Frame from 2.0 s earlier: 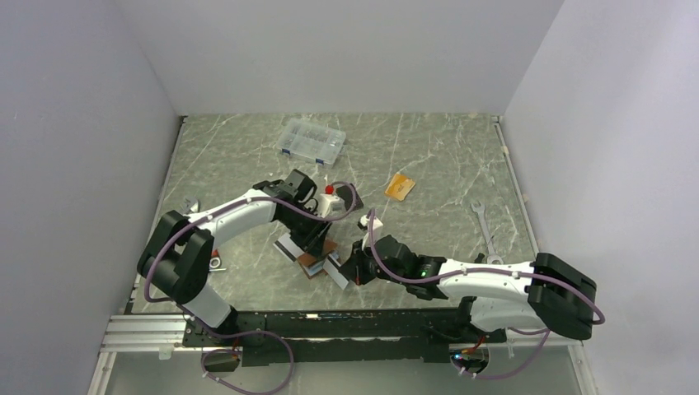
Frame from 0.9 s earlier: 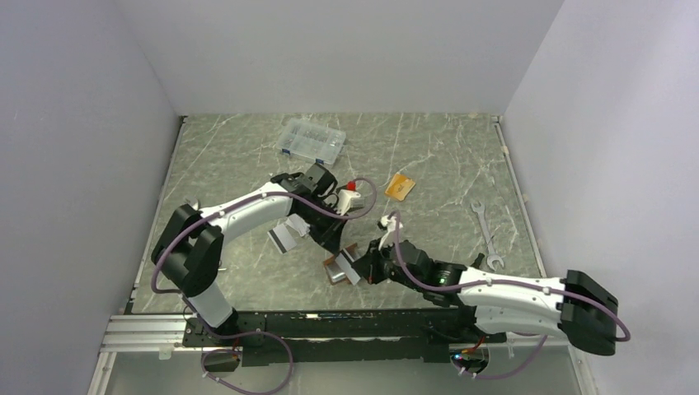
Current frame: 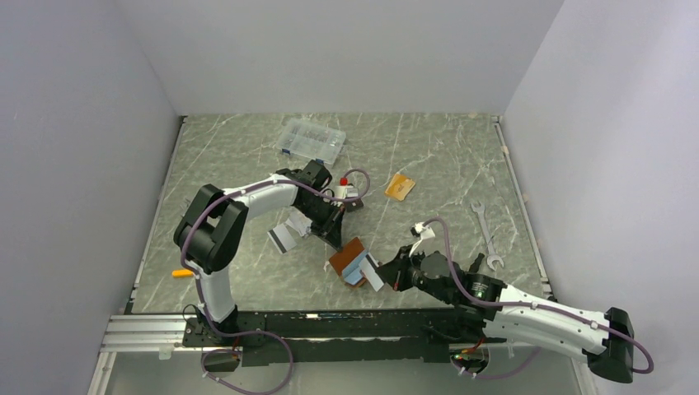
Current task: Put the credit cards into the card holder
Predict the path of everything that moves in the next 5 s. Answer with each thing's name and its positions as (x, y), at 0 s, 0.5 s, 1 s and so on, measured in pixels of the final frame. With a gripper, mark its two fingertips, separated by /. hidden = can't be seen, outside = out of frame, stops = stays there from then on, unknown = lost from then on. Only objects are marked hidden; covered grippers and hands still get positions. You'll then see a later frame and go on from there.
silver card with black stripe: (372, 273) (372, 281) (359, 275) (359, 275) (362, 277) (368, 280) (373, 284) (377, 287) (378, 289) (376, 286) (374, 282)
robot's left gripper: (342, 250)/(342, 250) (342, 250)/(342, 250) (339, 253)/(340, 253) (337, 255)/(341, 258) (341, 265)/(343, 266) (343, 256)/(346, 256) stops
robot's right gripper: (377, 268)/(377, 268) (376, 280)/(376, 280) (360, 271)/(360, 271) (359, 272)/(360, 272) (366, 276)/(367, 276) (375, 281)/(375, 281) (379, 279)/(379, 279) stops

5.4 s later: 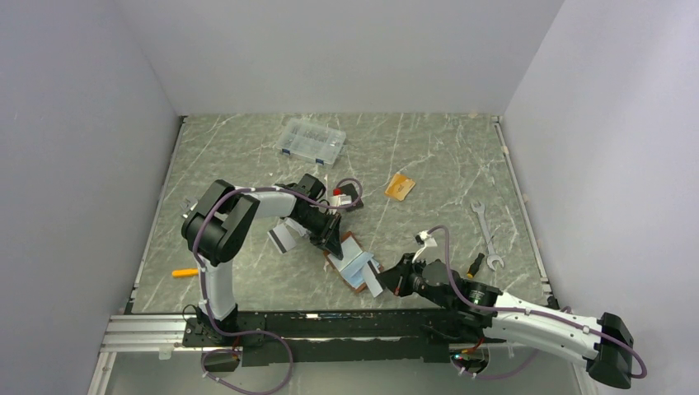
silver card with black stripe: (372, 278) (371, 277) (365, 274) (358, 270) (357, 269) (358, 268) (364, 267) (365, 263) (362, 252) stops
robot's left gripper: (342, 257)/(343, 257) (342, 256)/(344, 256) (341, 253)/(344, 253) (335, 248)/(338, 246) (340, 240)/(342, 239) (345, 244)/(348, 243) (349, 250)/(349, 250) (342, 239)/(342, 239) stops
robot's right gripper: (378, 275)/(378, 275) (373, 272)/(374, 272) (364, 263)/(364, 262) (360, 265)/(361, 265) (360, 265)/(360, 264) (361, 264)/(362, 264) (369, 267)/(369, 267) (370, 258)/(370, 258) (367, 248)/(367, 247) (363, 257)/(364, 257) (362, 256)/(364, 255)

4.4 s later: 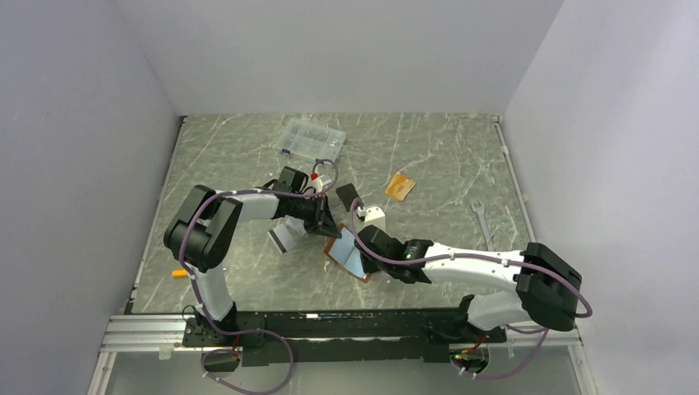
brown card holder with blue sleeves: (352, 253) (352, 253) (353, 254) (353, 254) (352, 255) (355, 258) (359, 260) (363, 263) (364, 267) (365, 276) (363, 279)
silver card with black stripe: (359, 256) (360, 256) (363, 255) (363, 257) (363, 258) (367, 261) (373, 265) (379, 269) (381, 265) (375, 264) (362, 269)
robot's left gripper: (341, 236)/(341, 236) (341, 236)/(341, 236) (342, 237)/(342, 237) (342, 237)/(342, 237) (340, 238)/(342, 238) (338, 243)/(338, 243) (355, 252)/(356, 252) (350, 251)/(350, 251) (346, 257)/(348, 258) (342, 269)/(344, 270) (334, 263)/(337, 263)
robot's right gripper: (363, 257)/(363, 257) (363, 257)/(364, 257) (360, 249)/(360, 249) (361, 258)/(362, 257) (360, 257)/(360, 257) (363, 260)/(363, 260) (372, 249)/(372, 249) (375, 265)/(376, 265) (379, 263)/(379, 263) (372, 259)/(372, 259) (358, 266)/(358, 266)

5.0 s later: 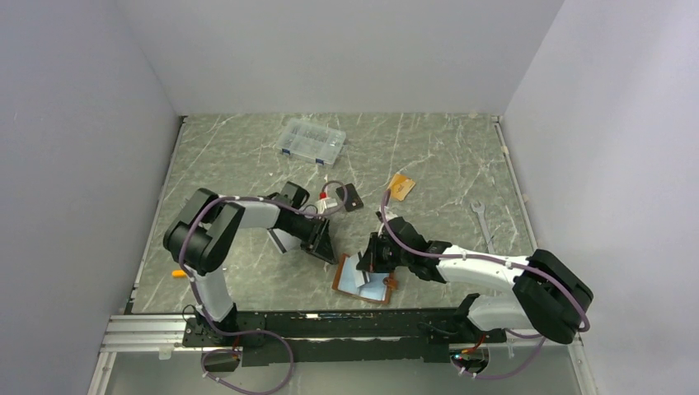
silver card with black stripe: (362, 270) (365, 276) (374, 287) (379, 283) (386, 272) (383, 272) (381, 271) (375, 271) stops
robot's left gripper: (334, 261)/(337, 261) (336, 249)/(335, 254) (341, 274)/(338, 280) (339, 276)/(337, 280) (347, 276)/(346, 277) (342, 275)/(342, 276) (353, 256)/(353, 256) (337, 274)/(337, 274) (341, 271)/(341, 271) (347, 277)/(347, 277) (353, 276)/(353, 276)
robot's right gripper: (358, 267)/(358, 267) (359, 272)/(359, 272) (369, 284)/(369, 284) (375, 282)/(375, 282) (382, 266)/(382, 266) (376, 264)/(376, 264) (374, 266)/(375, 266) (372, 268)/(372, 268) (370, 266)/(370, 266) stops

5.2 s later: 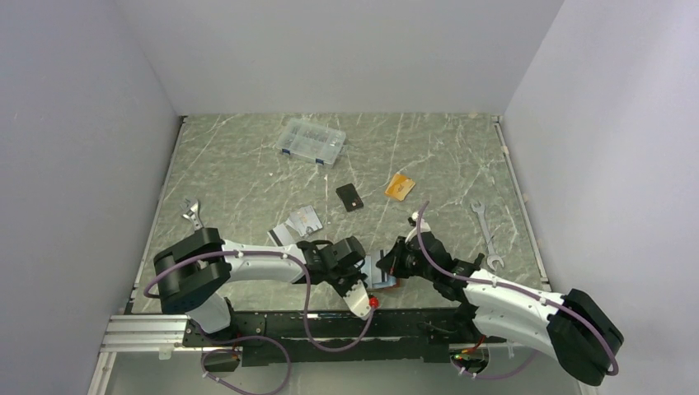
silver card with black stripe: (380, 267) (380, 268) (381, 269) (381, 270) (379, 272) (381, 273) (379, 273) (376, 273) (372, 273) (369, 274) (365, 275)
robot's right gripper: (378, 263)/(378, 263) (379, 265)/(379, 265) (378, 268)/(378, 268) (376, 271)/(376, 271) (371, 269)/(381, 271) (385, 274)/(392, 276) (386, 275)/(388, 275) (381, 273)/(383, 273) (372, 273)/(375, 274) (371, 273)/(374, 274) (366, 275)/(370, 275)

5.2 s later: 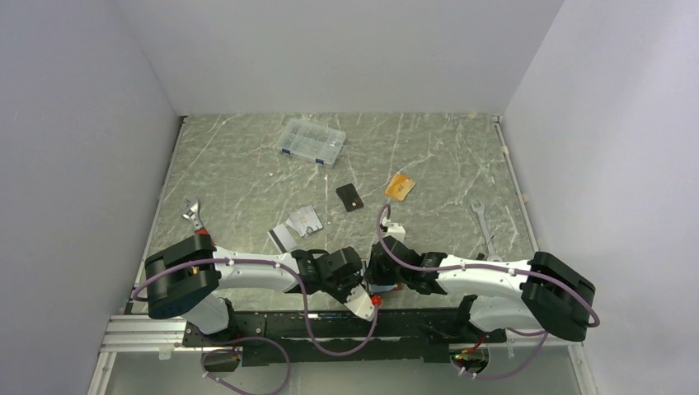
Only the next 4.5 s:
robot's left gripper: (349, 283)/(349, 283) (348, 283)/(348, 283) (341, 279)/(341, 279) (330, 278)/(330, 279) (332, 273)/(332, 273) (334, 277)/(334, 277) (333, 275)/(333, 275) (338, 276)/(338, 276) (336, 245)/(336, 247) (325, 193)/(328, 206)
robot's right gripper: (364, 275)/(369, 275) (362, 275)/(367, 274) (365, 274)/(370, 273) (366, 274)/(370, 274) (359, 274)/(362, 274) (360, 276)/(362, 275) (356, 275)/(358, 275) (364, 269)/(368, 269) (367, 238)/(377, 238) (364, 209)/(378, 210)

